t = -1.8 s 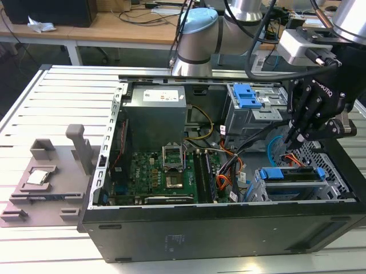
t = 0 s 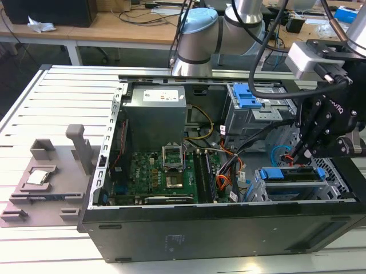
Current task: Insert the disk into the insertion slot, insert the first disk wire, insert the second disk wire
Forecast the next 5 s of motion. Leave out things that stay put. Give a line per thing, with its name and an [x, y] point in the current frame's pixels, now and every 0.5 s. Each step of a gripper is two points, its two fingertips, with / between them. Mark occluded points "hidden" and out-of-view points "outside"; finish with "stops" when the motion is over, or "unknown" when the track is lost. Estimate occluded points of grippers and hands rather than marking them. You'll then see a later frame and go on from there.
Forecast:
gripper: [296, 157]/[298, 160] [296, 159]/[297, 162] [294, 161]/[296, 164] stops

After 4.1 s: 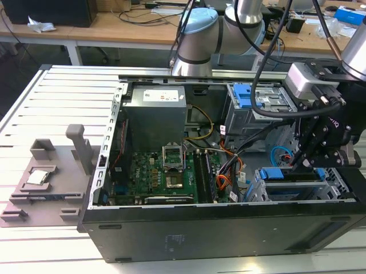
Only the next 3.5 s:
gripper: [295, 164]/[296, 167] [294, 164]/[296, 167] [293, 164]/[295, 167] [292, 164]/[294, 167] [292, 165]/[294, 168] [292, 166]/[293, 169] [293, 160]/[297, 167] [298, 155]/[300, 158]

